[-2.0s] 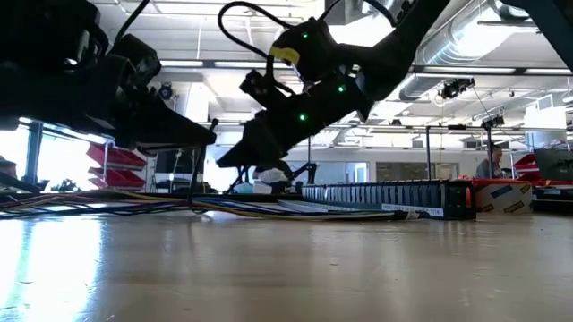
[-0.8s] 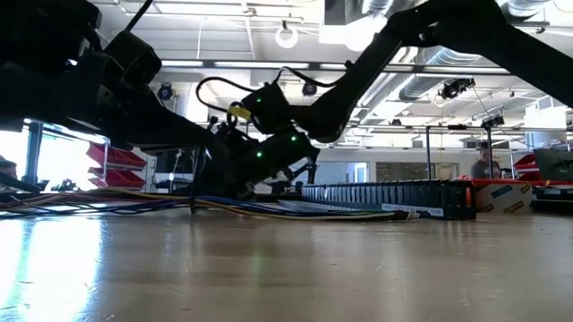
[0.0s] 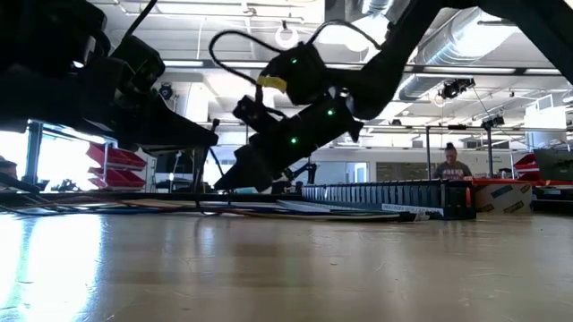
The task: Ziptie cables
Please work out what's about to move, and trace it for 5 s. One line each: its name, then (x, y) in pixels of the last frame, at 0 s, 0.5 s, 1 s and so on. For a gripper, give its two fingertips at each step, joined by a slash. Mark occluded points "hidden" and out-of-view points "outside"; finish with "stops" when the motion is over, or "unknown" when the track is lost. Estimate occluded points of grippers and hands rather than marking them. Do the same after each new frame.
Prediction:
black zip tie: (209, 177) (207, 169) (204, 154) (202, 148) (201, 147) (201, 144) (201, 140) (201, 136) (203, 139) (204, 142) (206, 145)
multicolored cable bundle: (197, 210) (197, 209) (196, 204) stops
robot's left gripper: (218, 142)/(218, 142) (203, 123)/(203, 123) (208, 114)/(208, 114) (202, 115)/(202, 115) (202, 111)/(202, 111) (202, 108)/(202, 108) (202, 111)/(202, 111) (208, 119)/(208, 119) (209, 123)/(209, 123) (208, 122)/(208, 122) (211, 128)/(211, 128)
robot's right gripper: (216, 185)/(216, 185) (217, 167)/(217, 167) (204, 147)/(204, 147) (196, 133)/(196, 133) (197, 135)/(197, 135) (195, 132)/(195, 132) (193, 117)/(193, 117) (188, 105)/(188, 105) (194, 122)/(196, 120) (202, 151)/(207, 144) (202, 136)/(202, 136)

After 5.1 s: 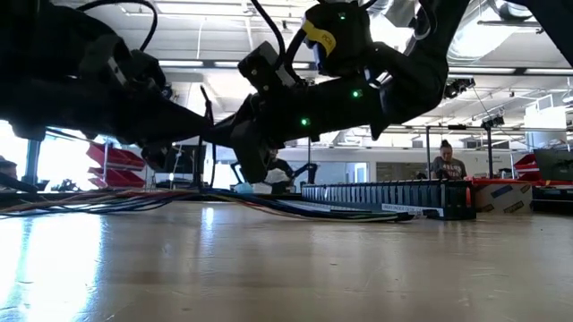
black zip tie: (206, 145) (205, 143) (204, 142) (202, 144) (201, 145) (208, 152) (219, 163) (230, 174) (240, 183) stops
robot's left gripper: (212, 129)/(212, 129) (213, 129)/(213, 129) (210, 133)/(210, 133) (207, 136)/(207, 136) (208, 134)/(208, 134) (226, 111)/(226, 111) (230, 139)/(230, 139) (233, 184)/(233, 184) (254, 177)/(254, 177) stops
robot's right gripper: (202, 135)/(202, 135) (203, 119)/(203, 119) (197, 116)/(197, 116) (218, 185)/(222, 163) (266, 209)/(260, 201) (231, 189)/(231, 189) (229, 168)/(229, 168) (255, 179)/(254, 177) (257, 150)/(270, 166) (257, 151)/(266, 159) (258, 156)/(266, 164)

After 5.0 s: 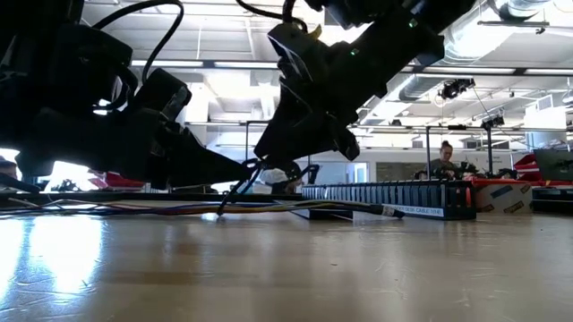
black zip tie: (240, 184) (235, 186) (231, 187) (232, 185) (234, 183) (235, 184) (235, 184) (235, 184) (234, 186) (228, 188) (220, 189)
robot's left gripper: (252, 175)/(252, 175) (252, 176)/(252, 176) (250, 182)/(250, 182) (256, 169)/(255, 168) (264, 165)/(262, 170) (272, 145)/(269, 147) (265, 157)/(261, 159) (266, 155)/(264, 156) (256, 167)/(255, 167) (241, 179)/(241, 179) (237, 176)/(237, 176)
robot's right gripper: (258, 156)/(266, 164) (243, 169)/(258, 183) (254, 177)/(256, 179) (277, 174)/(277, 174) (266, 164)/(266, 164) (270, 169)/(270, 169) (270, 168)/(270, 168) (266, 164)/(266, 164) (303, 186)/(303, 186) (323, 162)/(323, 162) (258, 176)/(266, 172)

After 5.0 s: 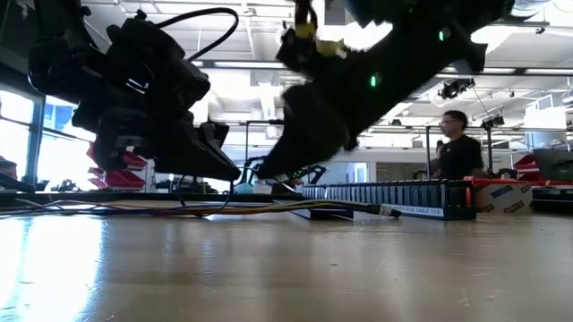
black zip tie: (220, 189) (220, 188) (219, 188) (233, 180) (269, 172) (316, 178) (354, 183) (355, 182) (359, 181) (367, 181) (362, 182)
multicolored cable bundle: (194, 210) (193, 210) (192, 210) (193, 209) (191, 207) (184, 204) (179, 202) stops
robot's left gripper: (237, 176)/(237, 176) (235, 175)/(235, 175) (236, 174)/(235, 174) (236, 173)/(236, 173) (244, 170)/(243, 170) (239, 185)/(238, 186) stops
robot's right gripper: (258, 176)/(266, 172) (242, 169)/(250, 168) (238, 169)/(244, 167) (238, 166)/(238, 166) (330, 147)/(330, 147) (547, 224)/(547, 224) (376, 135)/(377, 136) (260, 173)/(268, 171) (251, 187)/(252, 186) (297, 202)/(297, 202) (270, 182)/(281, 180)

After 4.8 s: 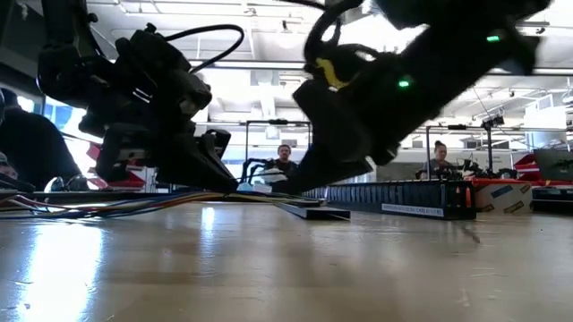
black zip tie: (367, 182) (355, 182) (355, 182) (355, 180) (367, 174) (357, 180) (349, 184) (345, 181) (342, 177) (341, 172) (343, 167)
multicolored cable bundle: (179, 201) (177, 201) (177, 201) (178, 200) (177, 202) (173, 208) (170, 212) (170, 210) (170, 208) (171, 205) (173, 200)
robot's left gripper: (236, 187)/(235, 187) (235, 187)/(235, 187) (235, 187)/(235, 187) (236, 185)/(236, 185) (233, 190)/(233, 190) (233, 194)/(224, 196) (233, 196)/(224, 199) (233, 196)/(224, 199) (231, 197)/(222, 199) (226, 192)/(215, 192) (233, 182)/(224, 182)
robot's right gripper: (290, 190)/(293, 190) (240, 183)/(253, 180) (238, 182)/(243, 180) (243, 179)/(243, 179) (311, 184)/(311, 184) (274, 186)/(285, 186) (243, 195)/(254, 195) (248, 197)/(248, 197) (248, 197)/(248, 197) (245, 163)/(245, 163) (241, 155)/(241, 155)

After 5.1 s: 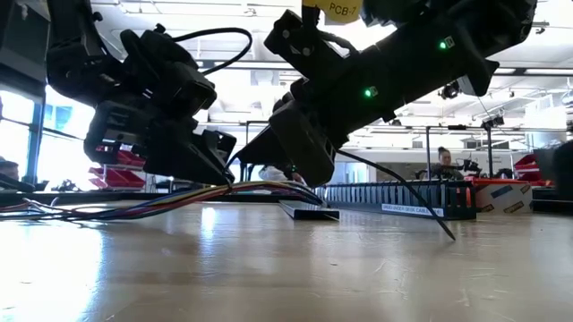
black zip tie: (343, 165) (322, 161) (322, 162) (322, 162) (328, 165) (337, 170) (341, 176) (346, 182) (342, 180) (336, 169) (331, 156)
multicolored cable bundle: (174, 199) (174, 201) (170, 206) (167, 211) (165, 214) (165, 214) (164, 214) (164, 214) (164, 214) (167, 210) (168, 209)
robot's left gripper: (232, 182)/(226, 182) (228, 188)/(227, 188) (222, 207)/(222, 207) (220, 211)/(220, 211) (218, 211)/(218, 211) (218, 211)/(218, 211) (219, 211)/(219, 211) (219, 211)/(219, 211) (218, 211)/(218, 211) (219, 210)/(219, 210) (215, 215)/(215, 215)
robot's right gripper: (241, 155)/(241, 155) (259, 172)/(259, 172) (290, 189)/(290, 189) (229, 174)/(243, 174) (225, 182)/(237, 182) (228, 185)/(239, 185) (218, 181)/(230, 183) (221, 204)/(226, 204) (216, 198)/(221, 197) (224, 196)/(224, 196) (257, 181)/(257, 181)

